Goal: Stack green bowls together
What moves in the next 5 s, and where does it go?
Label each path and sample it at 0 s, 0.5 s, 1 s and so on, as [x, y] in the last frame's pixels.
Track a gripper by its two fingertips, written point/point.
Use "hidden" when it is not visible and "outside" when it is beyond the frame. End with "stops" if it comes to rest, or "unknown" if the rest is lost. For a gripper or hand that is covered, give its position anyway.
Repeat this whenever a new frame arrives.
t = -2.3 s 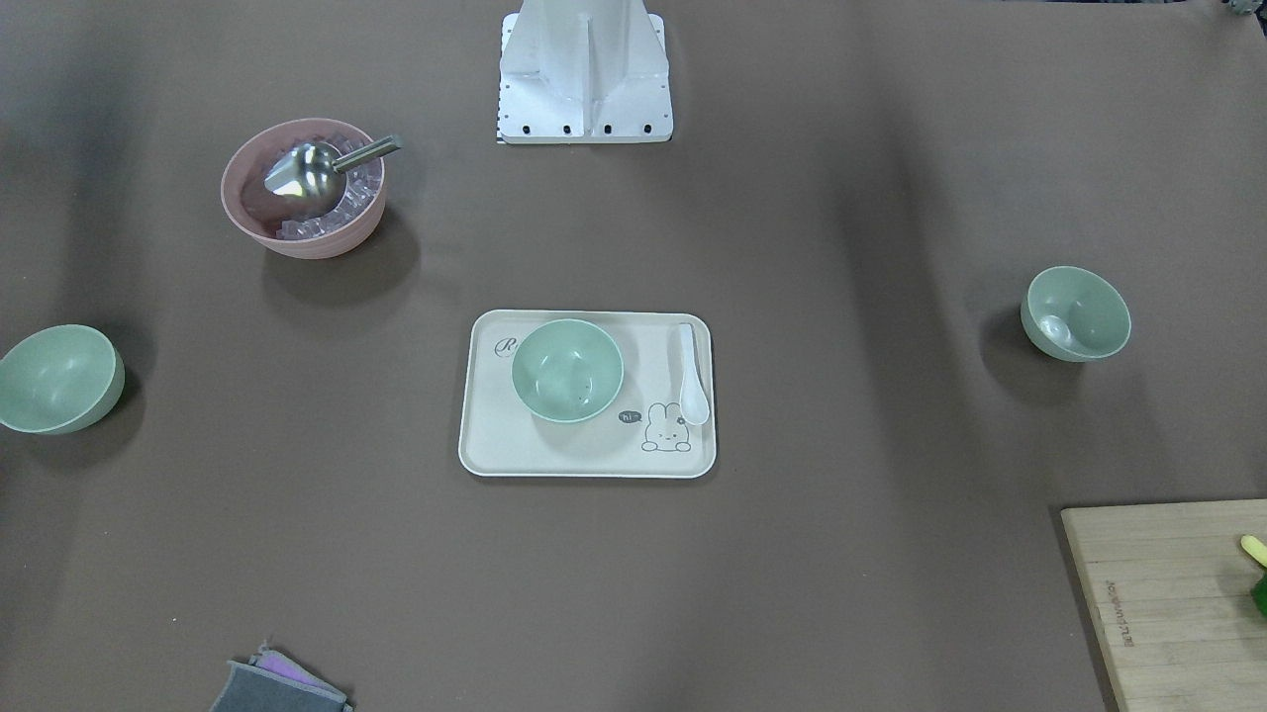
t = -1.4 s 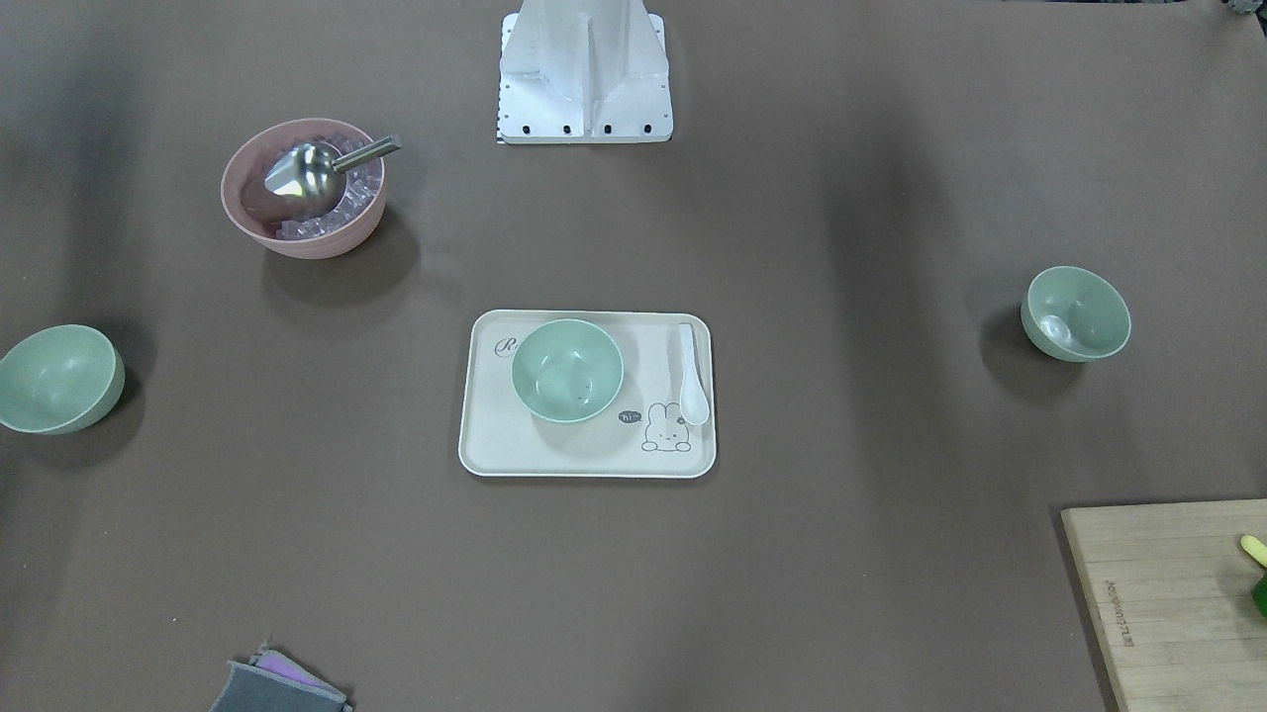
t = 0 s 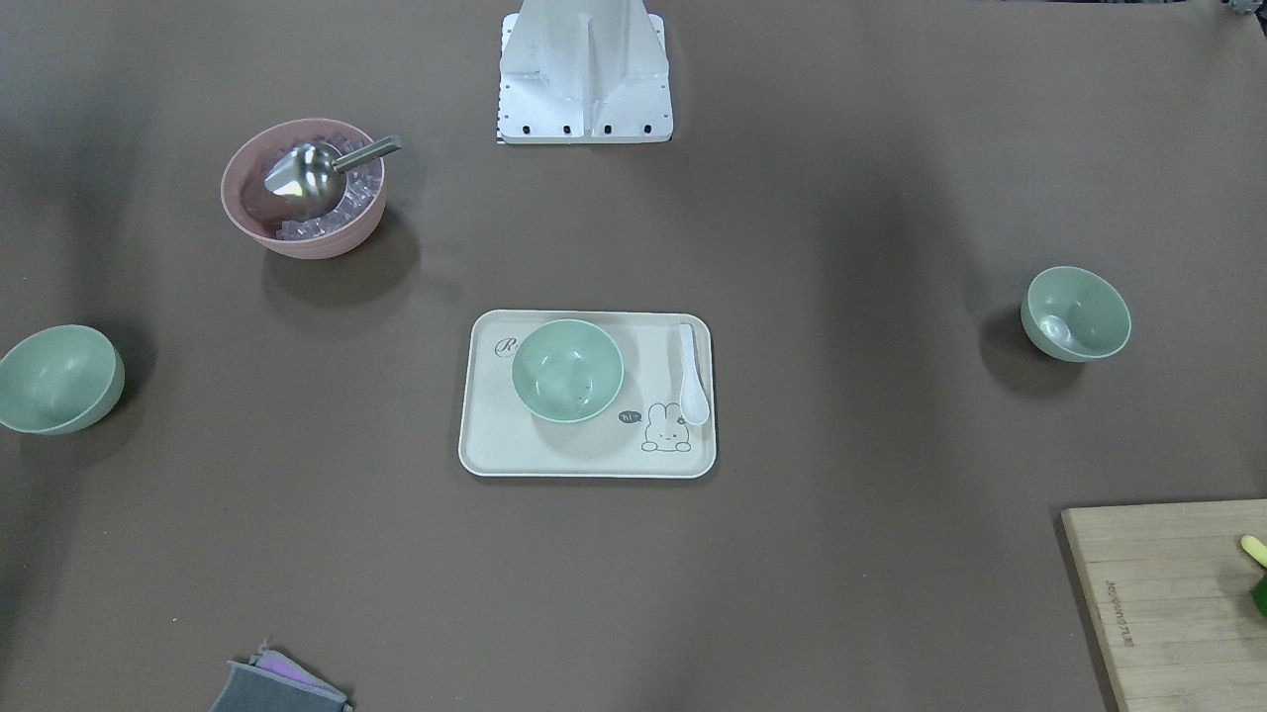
green bowl: [1075, 314] [1075, 314] [1075, 314] [1075, 314] [1075, 314] [1075, 314] [1061, 309] [1038, 300] [995, 294] [830, 307] [692, 321]
robot's left gripper: outside outside outside/[1248, 318] [1224, 354]/[1155, 331] [1174, 335]/[1115, 315] [1154, 330]/[1109, 314] [1123, 324]/[1120, 323] [1110, 320]/[1107, 319] [1056, 305]/[1053, 304] [899, 320]/[897, 319] [729, 325]/[726, 324]

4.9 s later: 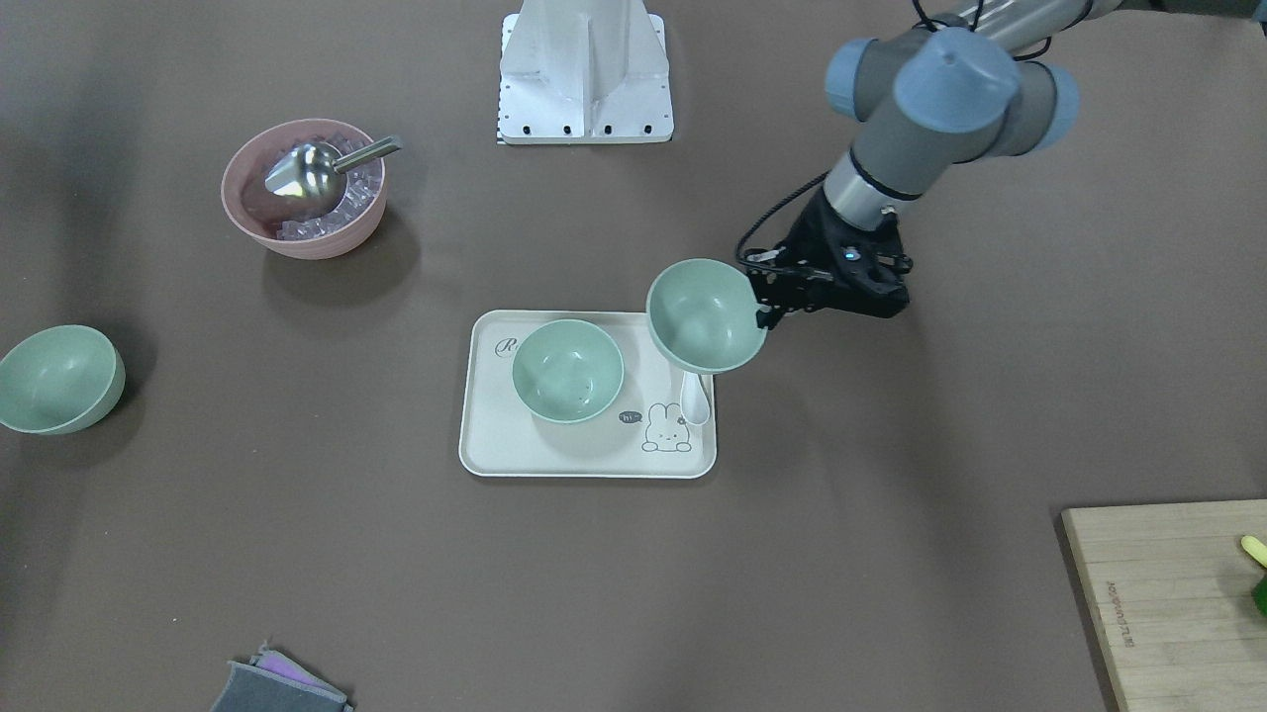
green bowl: [705, 316] [650, 334] [595, 351] [557, 364] stops
robot's left gripper: [764, 325]/[762, 325] [646, 342]/[643, 342] [614, 359]/[611, 359] [619, 363]/[617, 363] [622, 360]/[619, 360] [622, 360]/[620, 360] [620, 357]/[617, 357] [619, 357]/[616, 357] [642, 343]/[604, 341] [763, 293]/[689, 279] [971, 303]/[892, 277]

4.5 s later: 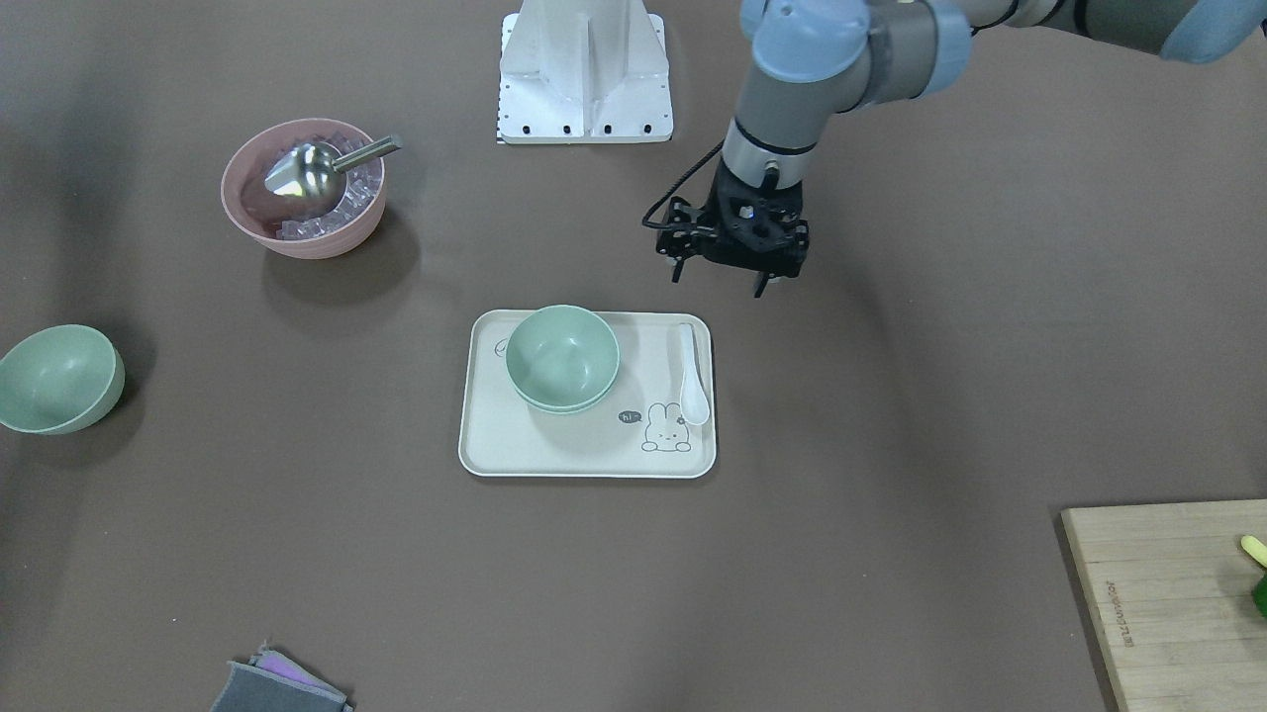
green bowl: [59, 380] [59, 380] [59, 380] [59, 380] [59, 380] [59, 380] [59, 380] [68, 379] [108, 373] [147, 368] [236, 360]
robot's left gripper: [754, 294]/[680, 280] [959, 301]/[881, 277] [1177, 312]/[1093, 281] [1245, 310]/[1161, 277] [1247, 307]/[1163, 274] [1247, 306]/[1164, 273] [1249, 306]/[1165, 273] [1251, 305]/[1166, 273] [1252, 304]/[1167, 272] outside/[1199, 265] outside
robot's right gripper: outside outside outside [6, 321]/outside [15, 365]/outside [28, 371]/outside [28, 371]/outside [11, 373]/outside [18, 379]/[13, 379] [69, 381]/[65, 381] [181, 351]/[177, 351]

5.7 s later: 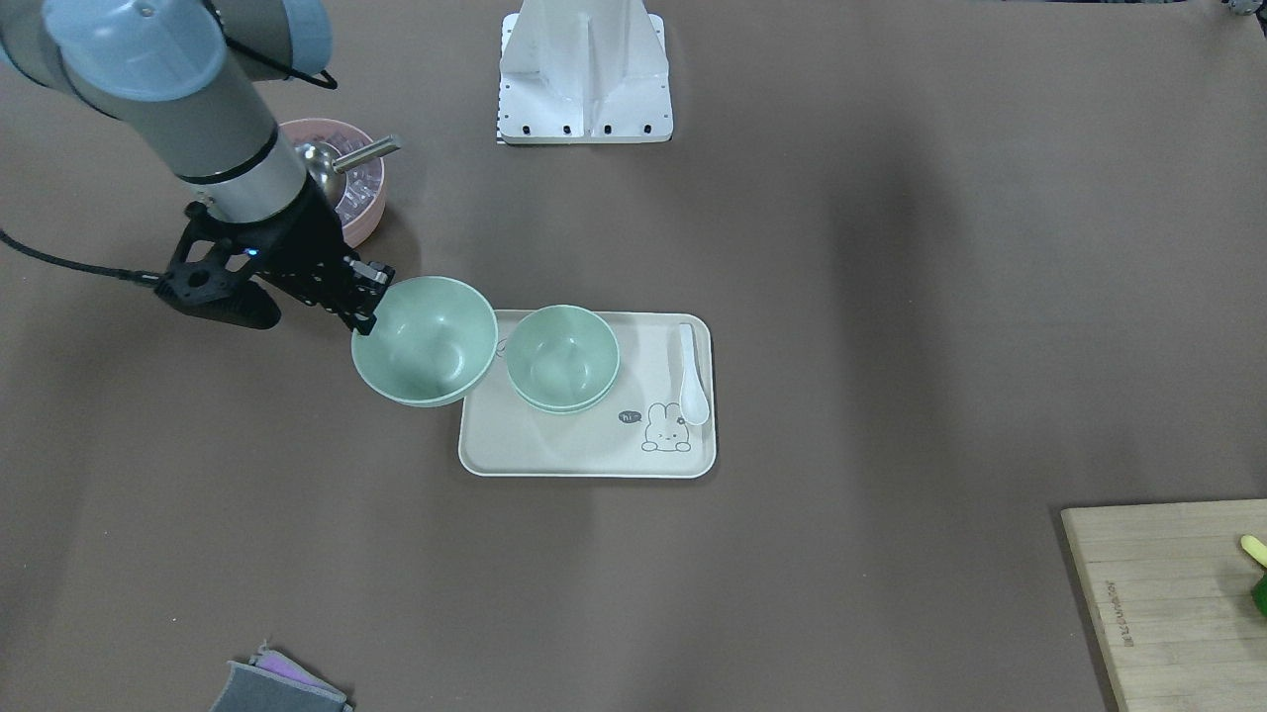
green bowl: [426, 342] [477, 343] [529, 344] [566, 345] stops
robot's right gripper: [367, 329]/[363, 328] [472, 320]/[468, 319] [508, 320]/[504, 319] [518, 331]/[515, 330] [515, 337]/[511, 336] [525, 340]/[499, 334] [532, 352]/[463, 339] [449, 393]/[369, 382] [253, 401]/[161, 402] [9, 362]/outside outside

